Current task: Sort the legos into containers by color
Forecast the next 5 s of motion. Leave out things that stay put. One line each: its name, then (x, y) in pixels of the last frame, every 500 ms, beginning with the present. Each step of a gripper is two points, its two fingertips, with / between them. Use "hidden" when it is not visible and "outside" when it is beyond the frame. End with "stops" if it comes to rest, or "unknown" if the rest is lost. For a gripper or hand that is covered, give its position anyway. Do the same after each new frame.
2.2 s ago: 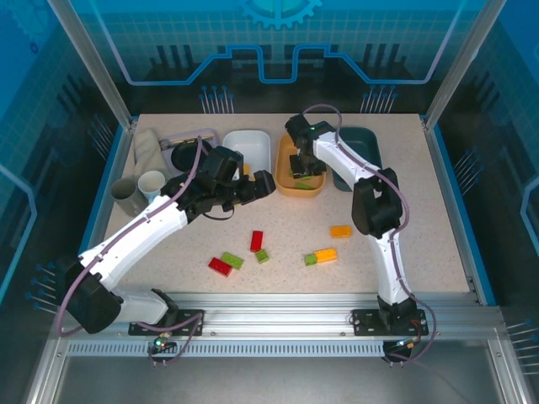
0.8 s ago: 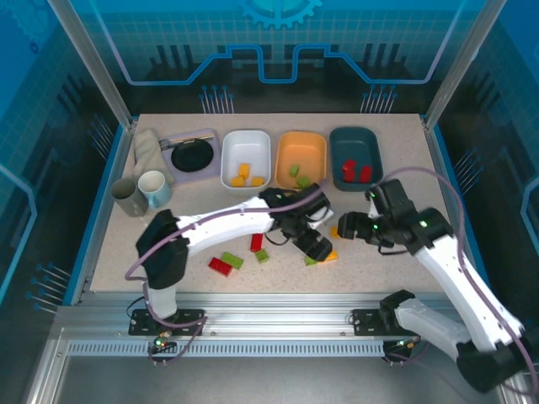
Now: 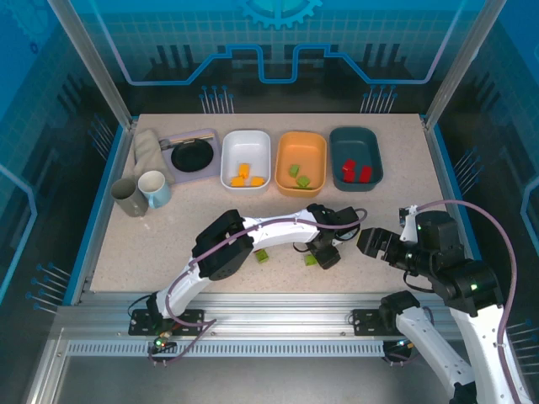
yellow-orange lego brick: hidden hidden hidden (252, 172) (256, 171) (260, 169) stops
red lego brick: hidden (256, 241) (256, 241) (256, 241) (256, 241) (256, 241) (256, 241) (256, 241) (257, 240) (263, 232) (293, 191)
robot's left gripper: (315, 248)/(326, 262) (317, 246)/(323, 254) (262, 164)/(271, 164) (253, 170)/(261, 168) (255, 168)/(263, 165) (253, 168)/(267, 164) (229, 154)/(250, 145) (196, 235)/(218, 220) (194, 248)/(215, 233) (196, 250)/(218, 235) (224, 216)/(247, 204)
robot's right gripper: (360, 237)/(383, 246) (359, 237)/(381, 245) (321, 214)/(343, 215) (287, 169)/(307, 172) (283, 161)/(302, 168) (287, 162)/(306, 168) (277, 198)/(298, 196) (250, 240)/(271, 235) (249, 243)/(268, 241) (256, 241)/(265, 241) (292, 186)/(301, 187)

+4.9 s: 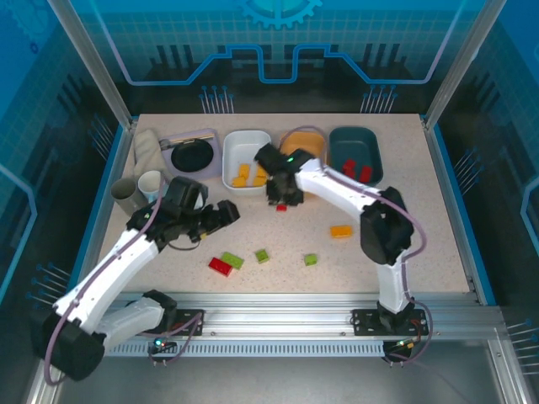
red lego brick: (281, 200) (338, 152) (345, 145) (344, 148) (343, 152) (342, 153) (342, 153) (342, 153) (342, 153) hidden hidden
robot's left gripper: (212, 229)/(236, 216) (263, 172)/(287, 161) (287, 155)/(309, 144) (292, 152)/(315, 142) (291, 179)/(316, 178) (321, 217)/(341, 229) (333, 220)/(350, 238) (334, 227)/(345, 241) (336, 229)/(342, 235) (311, 198)/(319, 201) (258, 157)/(266, 157)
robot's right gripper: (277, 203)/(286, 203) (333, 153)/(341, 155) (340, 145)/(347, 147) (336, 147)/(349, 152) (346, 129)/(362, 136) (355, 221)/(371, 231) (356, 233)/(371, 248) (358, 233)/(373, 247) (359, 232)/(373, 246) (351, 222)/(366, 230) (290, 189)/(308, 190)

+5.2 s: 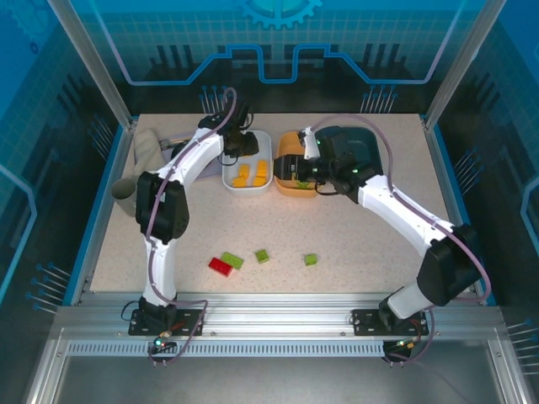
small green lego brick: (311, 259) (311, 259) (311, 259) (311, 259) (311, 259) hidden hidden hidden hidden (306, 168) (306, 170)
robot's left gripper: (244, 152)/(253, 151) (241, 153)/(249, 152) (238, 155)/(249, 153) (232, 140)/(249, 134) (223, 218)/(246, 210) (217, 250)/(239, 239) (218, 250)/(240, 240) (224, 239)/(246, 227) (239, 193)/(259, 179) (237, 191)/(257, 177) (225, 198)/(247, 183)
robot's right gripper: (275, 167)/(292, 168) (280, 138)/(296, 145) (281, 137)/(296, 145) (285, 179)/(304, 177) (303, 255)/(325, 248) (304, 268)/(324, 261) (305, 263)/(316, 259) (304, 223)/(313, 222) (300, 168)/(309, 168) (300, 172)/(312, 173) (285, 158)/(302, 158)

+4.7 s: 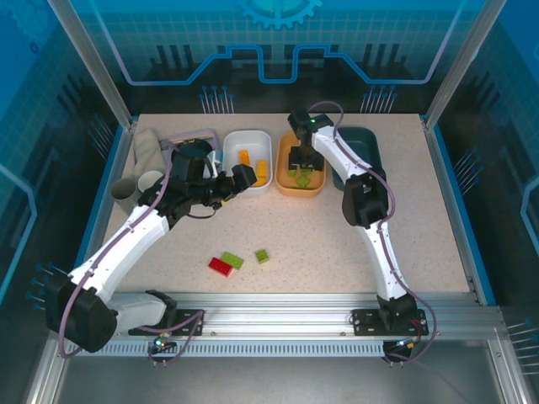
red lego brick: (221, 267) (221, 267) (221, 267) (221, 267) (221, 267) (221, 266) (222, 250) (291, 156) (341, 143) (354, 148) (359, 154)
robot's left gripper: (235, 193)/(256, 179) (217, 204)/(239, 188) (196, 231)/(219, 211) (167, 276)/(186, 253) (151, 289)/(167, 263) (147, 289)/(163, 262) (160, 271)/(177, 246) (216, 210)/(235, 192) (267, 154)/(286, 138) (292, 133)/(311, 119) (294, 137)/(313, 123)
robot's right gripper: (295, 170)/(311, 171) (277, 150)/(295, 148) (256, 198)/(272, 188) (219, 272)/(229, 255) (207, 270)/(216, 252) (213, 270)/(218, 257) (212, 252)/(217, 244) (284, 147)/(293, 145) (341, 133)/(350, 134) (351, 144)/(359, 144) (354, 147)/(362, 147)

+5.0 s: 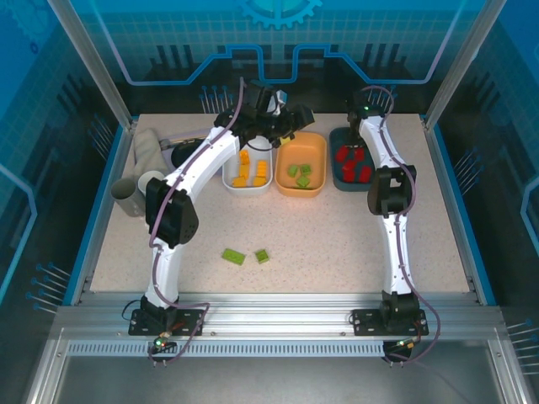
long green lego brick: (233, 257) (233, 257) (233, 257) (233, 257) (233, 258) (232, 260) (243, 235) (265, 195) (286, 170) (298, 160) (300, 160)
robot's left gripper: (294, 137)/(313, 123) (286, 148)/(306, 134) (231, 217)/(253, 200) (225, 257)/(241, 234) (228, 269)/(241, 249) (228, 268)/(235, 256) (228, 267)/(235, 258) (262, 197)/(271, 191) (293, 154)/(301, 151) (295, 156)/(302, 154) (293, 157)/(306, 153)
robot's right gripper: (354, 147)/(362, 147) (347, 139)/(364, 138) (302, 148)/(322, 144) (283, 251)/(295, 237) (282, 250)/(294, 236) (280, 247)/(291, 234) (280, 243)/(292, 231) (299, 191)/(315, 187) (323, 149)/(344, 161) (335, 145)/(354, 162) (335, 150)/(354, 166)

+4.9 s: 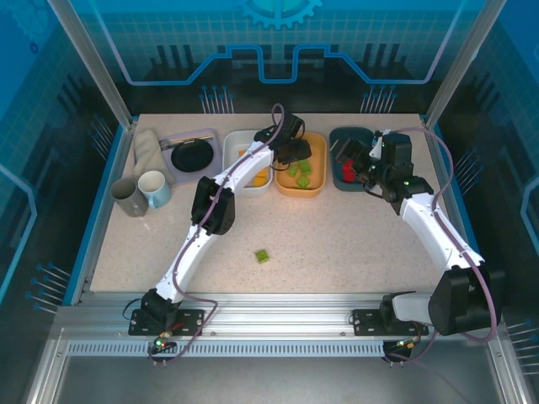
small green lego brick: (262, 256) (262, 256) (262, 256) (262, 256) (262, 256) hidden hidden hidden hidden (287, 159) (287, 159)
robot's left gripper: (293, 158)/(305, 154) (286, 142)/(302, 135) (217, 211)/(240, 199) (199, 256)/(220, 243) (198, 266)/(219, 253) (200, 264)/(221, 251) (225, 226)/(245, 212) (234, 186)/(253, 171) (238, 180)/(257, 166) (228, 182)/(249, 169) (213, 213)/(237, 200)
robot's right gripper: (335, 148)/(354, 165) (315, 173)/(341, 175) (272, 249)/(292, 231) (253, 263)/(273, 249) (257, 262)/(270, 254) (262, 249)/(271, 244) (287, 169)/(296, 169) (288, 160)/(296, 161) (283, 157)/(295, 159) (287, 148)/(304, 150) (314, 193)/(343, 194)

